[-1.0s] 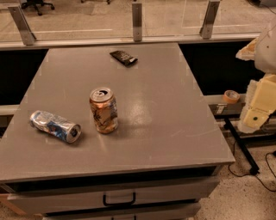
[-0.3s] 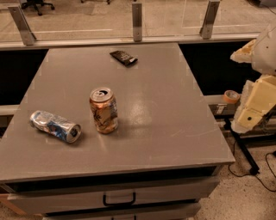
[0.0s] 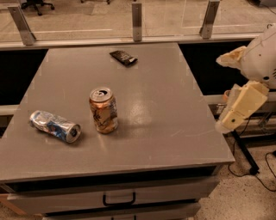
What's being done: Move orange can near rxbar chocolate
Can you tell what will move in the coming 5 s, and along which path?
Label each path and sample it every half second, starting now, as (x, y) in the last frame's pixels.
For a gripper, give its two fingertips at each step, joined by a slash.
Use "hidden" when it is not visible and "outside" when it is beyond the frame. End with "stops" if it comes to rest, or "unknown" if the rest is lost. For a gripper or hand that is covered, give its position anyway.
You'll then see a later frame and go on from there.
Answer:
orange can: (104, 110) (104, 110) (104, 110) (104, 110) (104, 110) (103, 111) (102, 111) (111, 106) (139, 92) (149, 82) (152, 79)
robot gripper: (220, 128)/(217, 61) (181, 128)/(181, 61) (149, 128)/(147, 59) (124, 129)/(135, 64) (99, 130)/(123, 70) (92, 124)/(112, 77) (86, 119)/(101, 84) (92, 109)/(105, 85) (123, 92)/(138, 72) (134, 80)/(148, 64) (138, 76)/(152, 61)

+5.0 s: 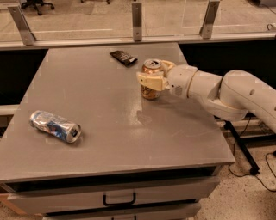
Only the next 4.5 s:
orange can: (152, 79) (151, 74) (150, 60) (147, 54) (143, 53) (143, 52) stops
robot gripper: (138, 76)/(152, 61) (137, 71)/(152, 57) (136, 57)/(151, 43) (134, 50)/(149, 38) (131, 49)/(145, 37) (131, 48)/(146, 36) (132, 51)/(155, 36) (134, 56)/(169, 36) (137, 61)/(182, 36) (146, 58)/(199, 32)

